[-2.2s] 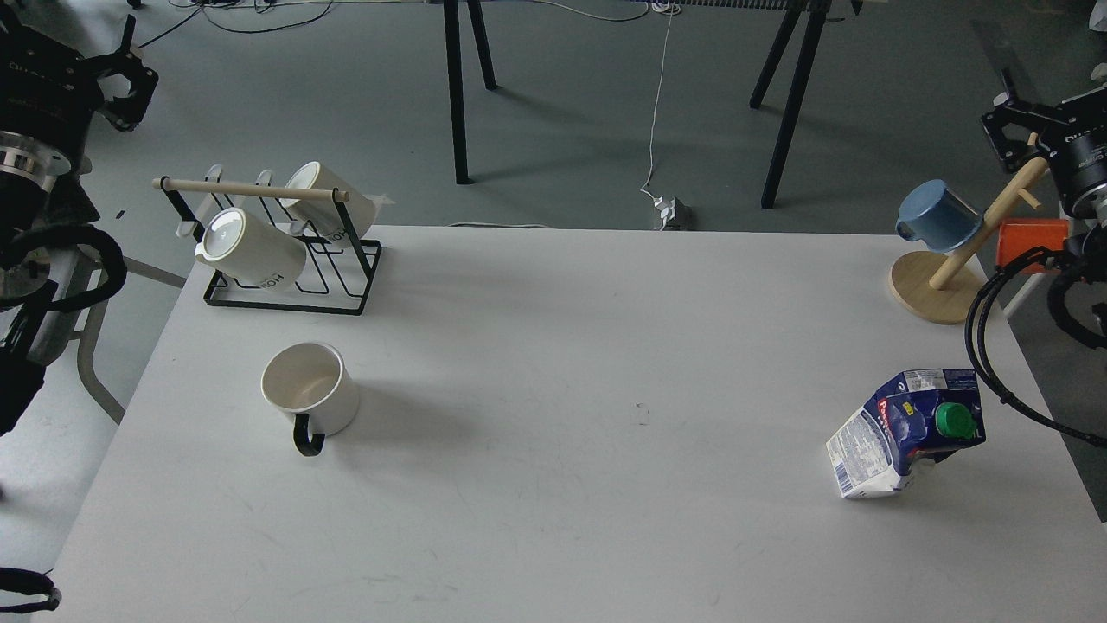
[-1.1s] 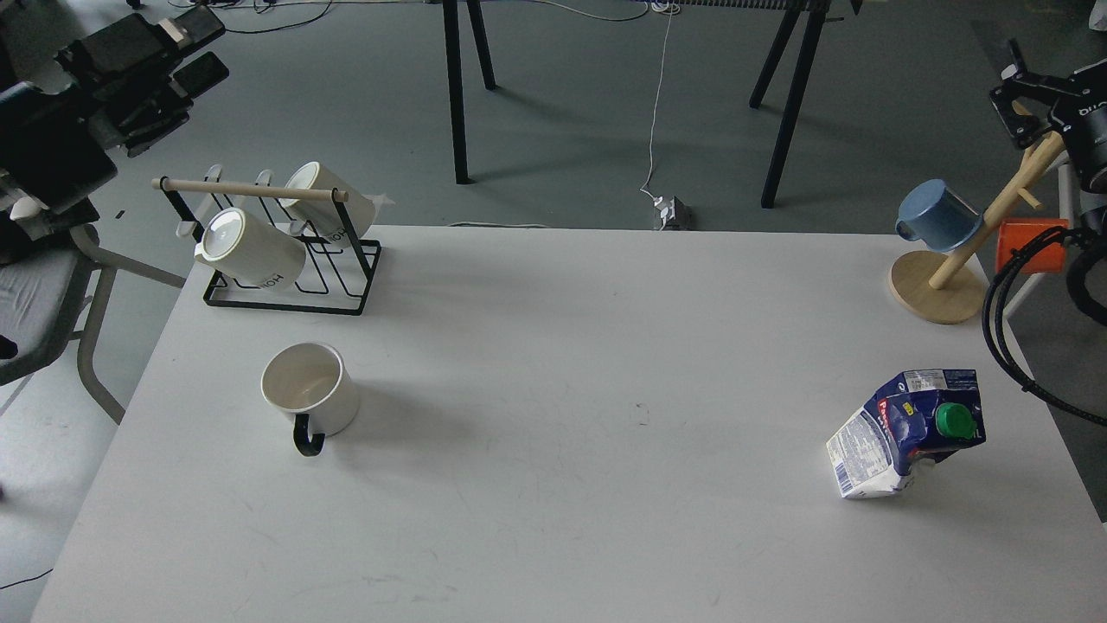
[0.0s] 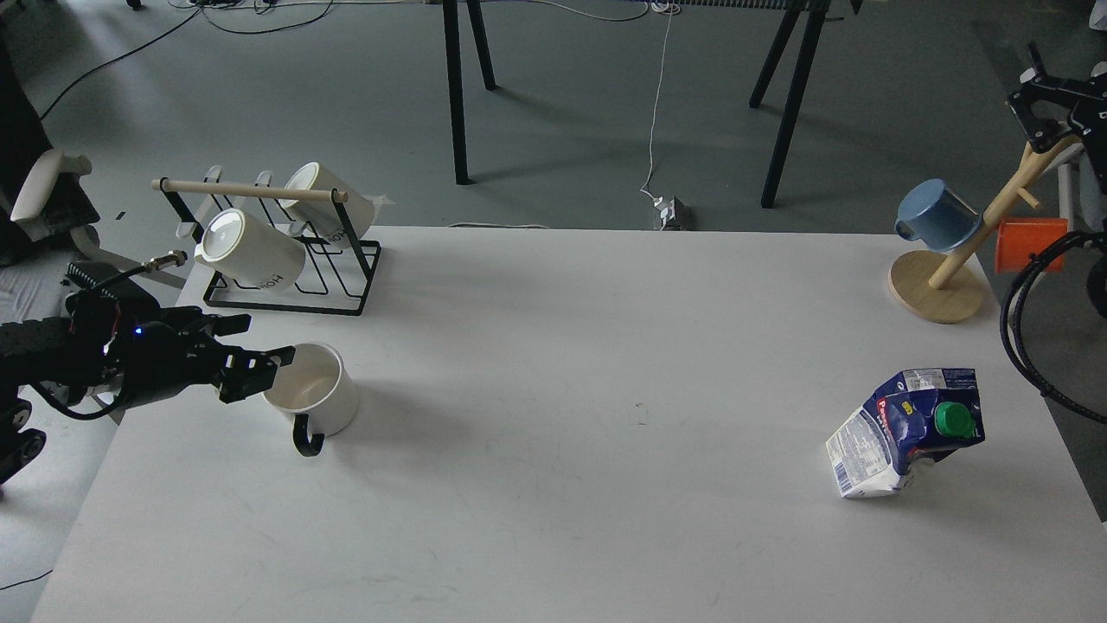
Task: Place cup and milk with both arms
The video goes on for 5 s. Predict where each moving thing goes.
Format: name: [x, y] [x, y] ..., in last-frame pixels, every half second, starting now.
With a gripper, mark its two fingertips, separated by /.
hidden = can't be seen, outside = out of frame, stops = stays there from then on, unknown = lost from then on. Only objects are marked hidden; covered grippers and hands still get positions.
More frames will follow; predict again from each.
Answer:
white mug with black handle: [310, 395] [310, 395] [312, 397] [373, 405] [534, 431] [681, 484] [651, 466] [617, 458] stops
robot's left gripper: [287, 356]/[245, 328] [298, 367]/[263, 348] [281, 379]/[276, 375] [330, 364]/[329, 363] [568, 395]/[566, 393] [666, 444]/[664, 441] [633, 432]/[628, 427] [606, 432]/[583, 412] [588, 330]/[548, 305] outside/[413, 49] outside/[178, 42]
robot's right gripper: outside/[1030, 53] outside/[1030, 55] outside/[1037, 53] outside/[1045, 54] outside/[1062, 49] outside/[1071, 43] outside/[1072, 41] outside/[1078, 41] outside outside/[1092, 83] outside/[1046, 302]

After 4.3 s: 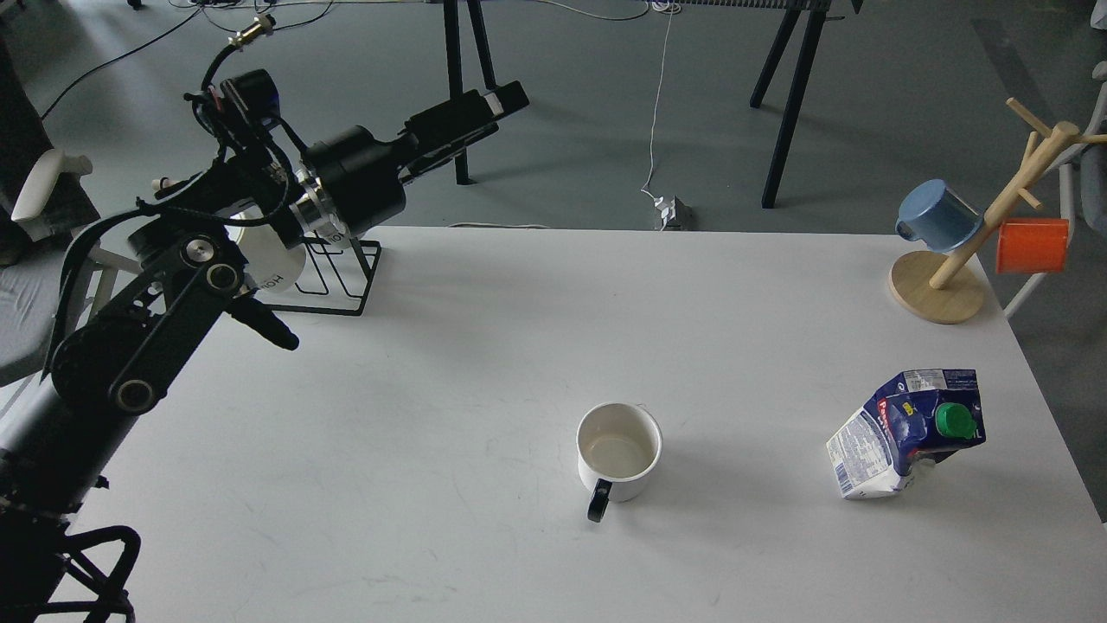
blue and white milk carton with green cap: [903, 433] [903, 433] [903, 433] [903, 433] [901, 431] [899, 429] [898, 428] [896, 429] [896, 429] [893, 429] [853, 410]
robot's left gripper: [513, 91]/[488, 123] outside/[240, 25] [61, 13]/[170, 75] [65, 33]/[170, 95] [65, 52]/[167, 113] [60, 62]/[160, 124] [49, 62]/[149, 125] [50, 69]/[149, 131] [48, 68]/[148, 131] [49, 77]/[147, 139] [47, 82]/[144, 143]
robot's right gripper: outside outside/[1038, 229] outside/[1064, 452] [1019, 526]/[939, 557] [934, 501]/[859, 532] [921, 488]/[846, 518] [909, 466]/[833, 498] [940, 486]/[863, 517] [949, 458]/[869, 487] [911, 437]/[856, 456] [878, 432]/[846, 443]

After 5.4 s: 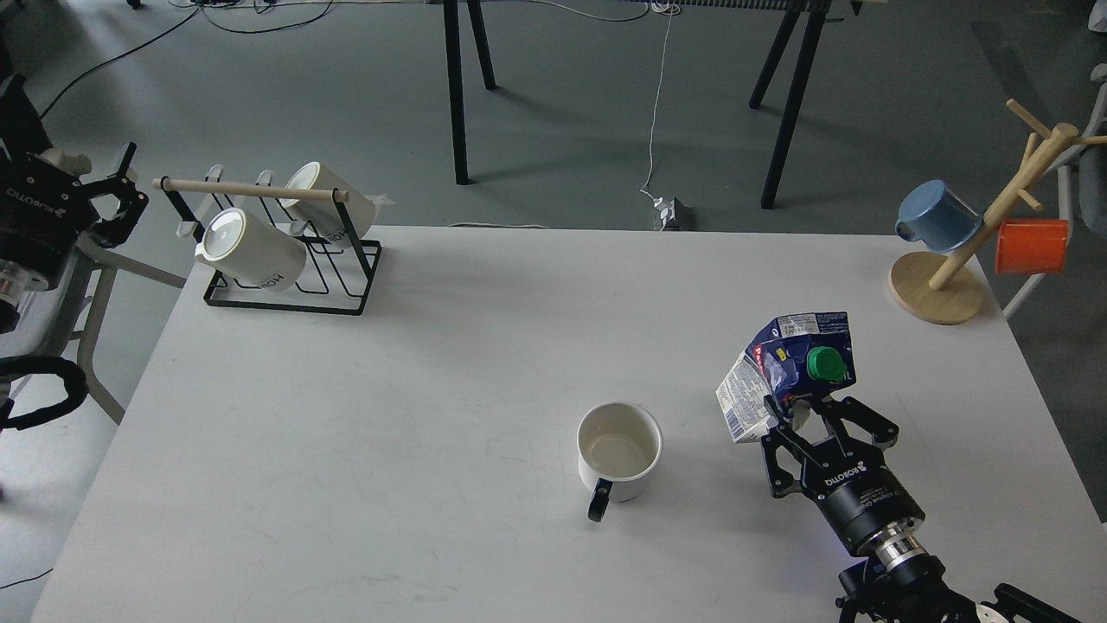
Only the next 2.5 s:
blue and white milk carton with green cap: [785, 376] [726, 389] [681, 400] stops
robot's left gripper: [48, 97]/[143, 157] [53, 102]/[144, 163] [50, 109]/[141, 168] [43, 106]/[136, 166] [38, 106]/[131, 166] [18, 92]/[116, 153]
robot's right gripper: [782, 387]/[752, 400] [707, 408]/[679, 423] [706, 415]/[653, 446] [717, 413]/[653, 449] [746, 453]/[684, 493] [894, 372]/[824, 418]

